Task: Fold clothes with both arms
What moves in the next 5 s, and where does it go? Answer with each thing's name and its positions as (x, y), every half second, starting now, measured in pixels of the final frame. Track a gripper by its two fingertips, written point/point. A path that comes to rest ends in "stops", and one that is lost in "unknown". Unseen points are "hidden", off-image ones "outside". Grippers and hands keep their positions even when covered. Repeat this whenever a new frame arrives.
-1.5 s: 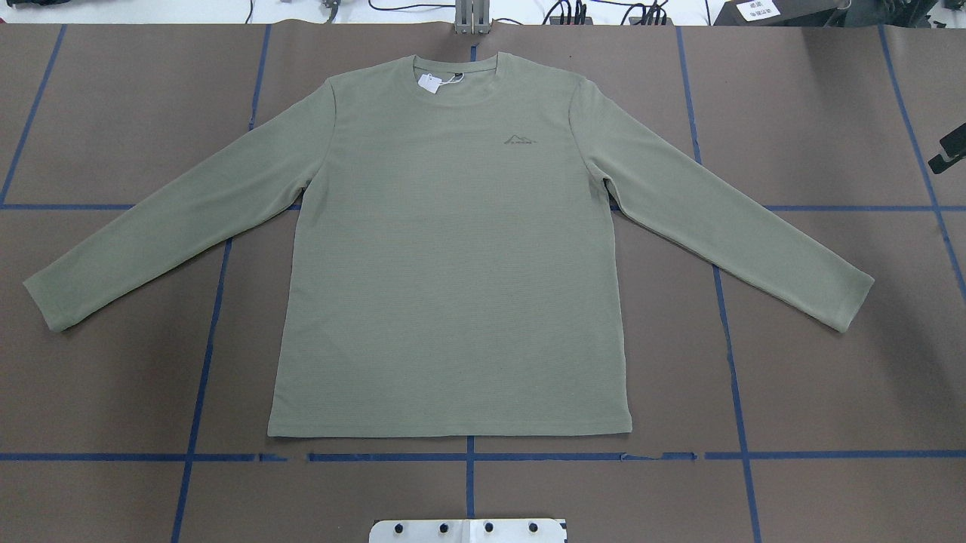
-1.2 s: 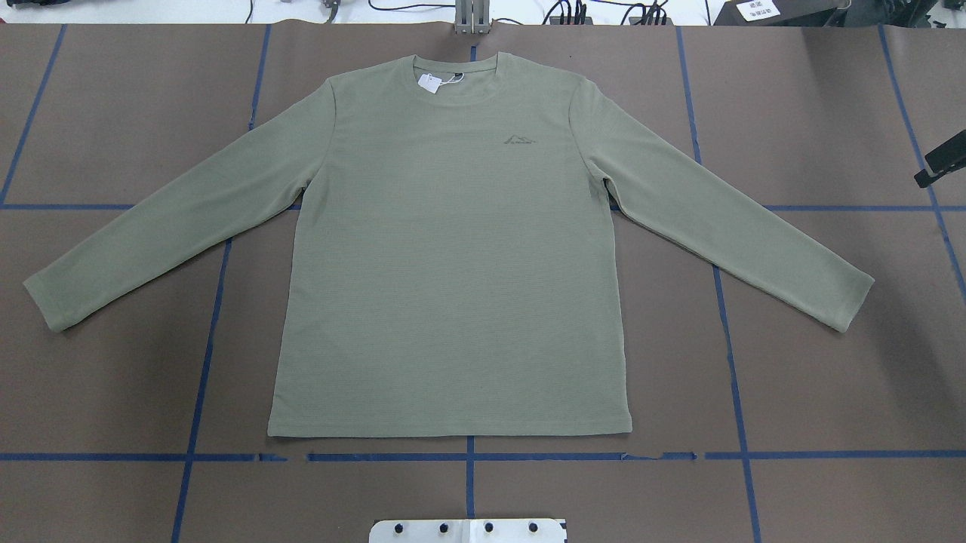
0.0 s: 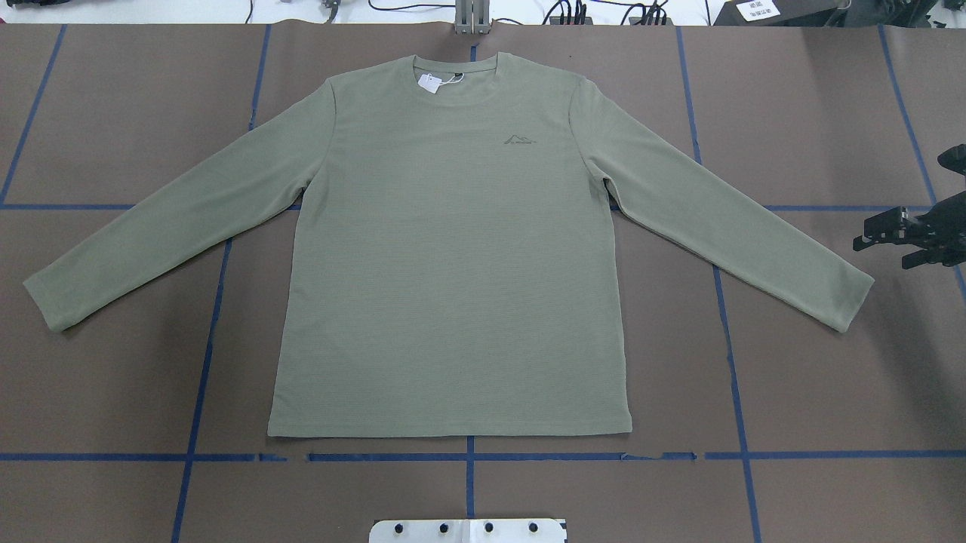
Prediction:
olive green long-sleeve shirt: (450, 246) (450, 246) (450, 246) (450, 246) (449, 246) (437, 245) (424, 245) (411, 248) stops
robot's right gripper: (855, 246)/(901, 263) (845, 257)/(886, 274) (847, 266)/(876, 278) (858, 276)/(859, 277) (845, 267)/(846, 268) (743, 196)/(745, 197) (597, 116)/(598, 117) (444, 62)/(445, 64) (341, 127)/(342, 128) (312, 149)/(314, 150) (289, 126)/(318, 148)

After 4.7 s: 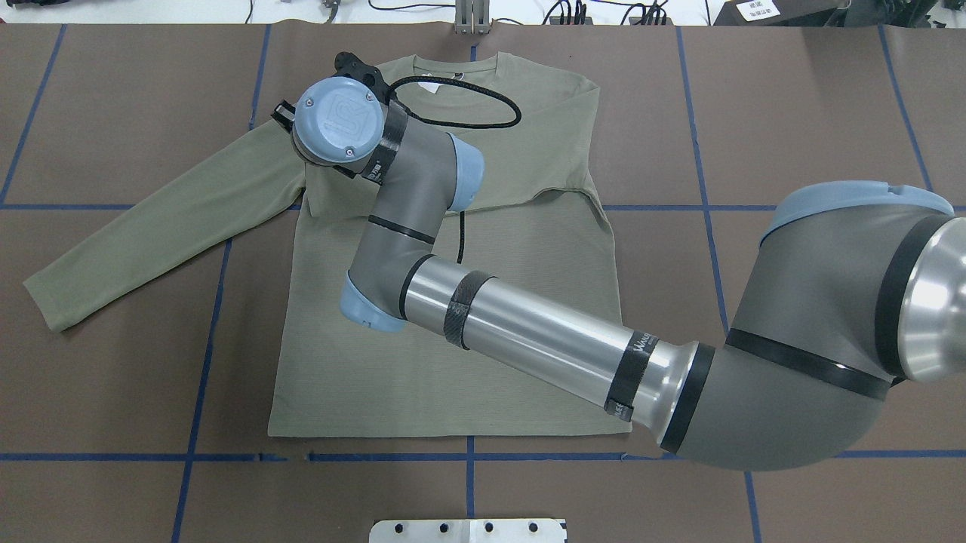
robot's left gripper: outside outside/(21, 185) outside/(37, 224) (9, 264)/(52, 260) (12, 275)/(53, 273) (15, 278)/(51, 276) (18, 280)/(49, 278) (21, 282)/(46, 281) (17, 288)/(42, 287) (34, 286)/(35, 286) (66, 263)/(66, 263)
robot's right gripper: (309, 143)/(316, 148) (275, 110)/(320, 146) (355, 91)/(404, 131) (449, 93)/(496, 130) (477, 99)/(524, 134) (478, 101)/(525, 134) (478, 101)/(525, 134) (478, 100)/(525, 134) (475, 98)/(523, 133) (475, 98)/(522, 132) (503, 91)/(549, 127)

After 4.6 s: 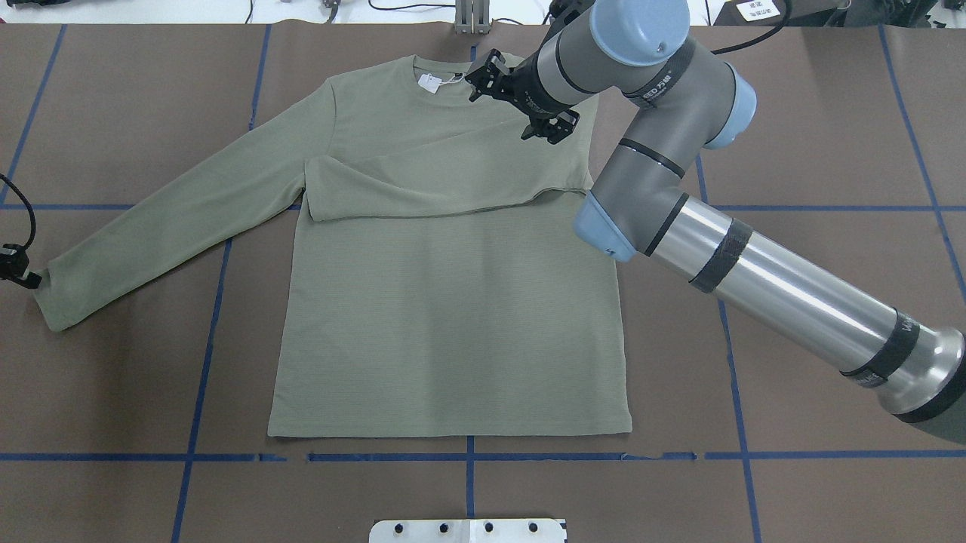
olive green long-sleeve shirt: (412, 249) (416, 248) (430, 249) (449, 252) stops
robot's left gripper: (36, 284)/(36, 284) (72, 260)/(73, 260) (185, 171)/(185, 171) (407, 87)/(408, 86) (568, 99)/(569, 98) (591, 122)/(595, 119) (559, 144)/(599, 116) (443, 190)/(479, 166) (330, 228)/(365, 211) (301, 256)/(337, 241) (296, 259)/(332, 244)
robot's right gripper: (475, 98)/(523, 132) (512, 90)/(559, 126) (629, 92)/(675, 122) (753, 101)/(799, 127) (796, 105)/(842, 130) (799, 102)/(844, 128) (777, 106)/(822, 131) (669, 184)/(715, 213) (599, 328)/(652, 359) (606, 412)/(656, 444) (605, 420)/(652, 450)

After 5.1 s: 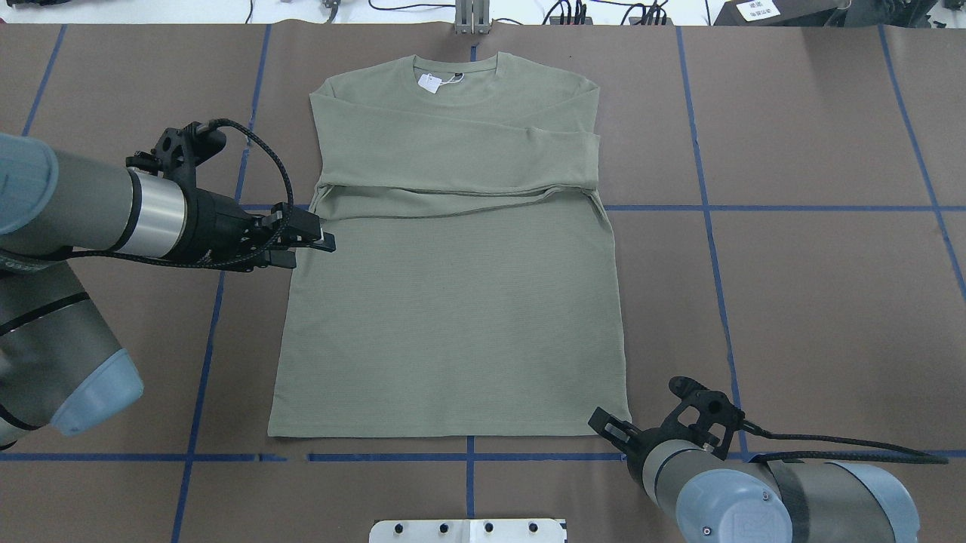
robot's left gripper: (296, 259)/(332, 244) (297, 260)/(333, 245) (296, 260)/(332, 245) (295, 259)/(332, 243) (289, 291)/(326, 269) (275, 377)/(313, 357) (268, 412)/(306, 393) (264, 415)/(302, 397) (264, 425)/(301, 407) (268, 433)/(297, 420) (282, 434)/(284, 433)
robot's right gripper: (605, 420)/(651, 450) (605, 415)/(650, 444) (608, 417)/(637, 436) (620, 424)/(622, 425) (617, 422)/(618, 423) stops

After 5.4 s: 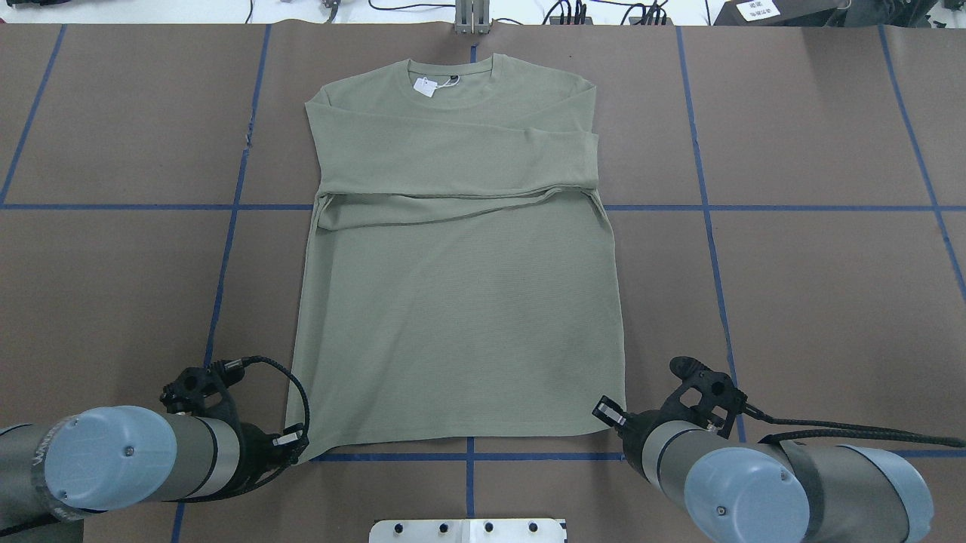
olive green long-sleeve shirt: (456, 259) (465, 277) (465, 271) (463, 263) (465, 215) (461, 191) (458, 178) stops
robot's left gripper: (291, 454)/(292, 454) (310, 465)/(312, 464) (317, 464)/(319, 463) (333, 379)/(334, 378) (327, 236)/(329, 235) (303, 147)/(305, 146) (296, 114)/(297, 114) (301, 103)/(302, 102) (304, 103)/(306, 103) (298, 110)/(316, 104) (292, 108)/(314, 101)
robot's right gripper: (617, 419)/(619, 420) (651, 447)/(653, 448) (655, 447)/(657, 448) (638, 369)/(639, 370) (602, 227)/(604, 228) (605, 132)/(606, 133) (594, 105)/(596, 105) (605, 113)/(606, 114) (606, 117)/(607, 118) (581, 102)/(603, 113) (587, 134)/(623, 157)

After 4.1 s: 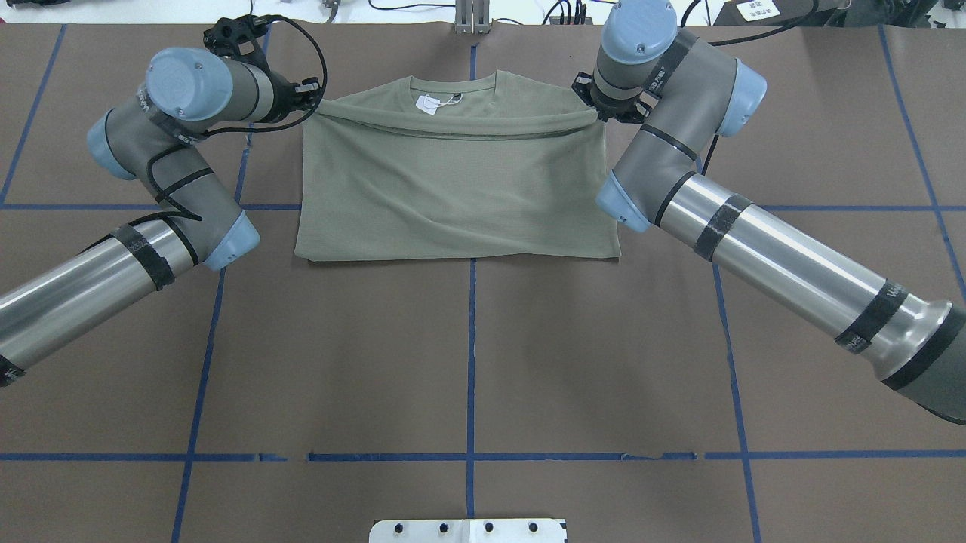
robot's left gripper: (305, 104)/(307, 104) (297, 110)/(317, 104) (288, 108)/(310, 100) (284, 109)/(305, 102) (286, 107)/(308, 99) (290, 102)/(312, 94) (294, 99)/(316, 91) (298, 94)/(320, 85) (289, 100)/(310, 90) stops
robot's right gripper: (603, 115)/(605, 116) (577, 101)/(606, 117) (591, 154)/(628, 179) (593, 212)/(631, 239) (595, 233)/(631, 256) (609, 248)/(622, 256) (626, 261)/(626, 261) (627, 269)/(627, 269) (613, 254)/(627, 264) (599, 239)/(638, 264) (597, 239)/(636, 263)

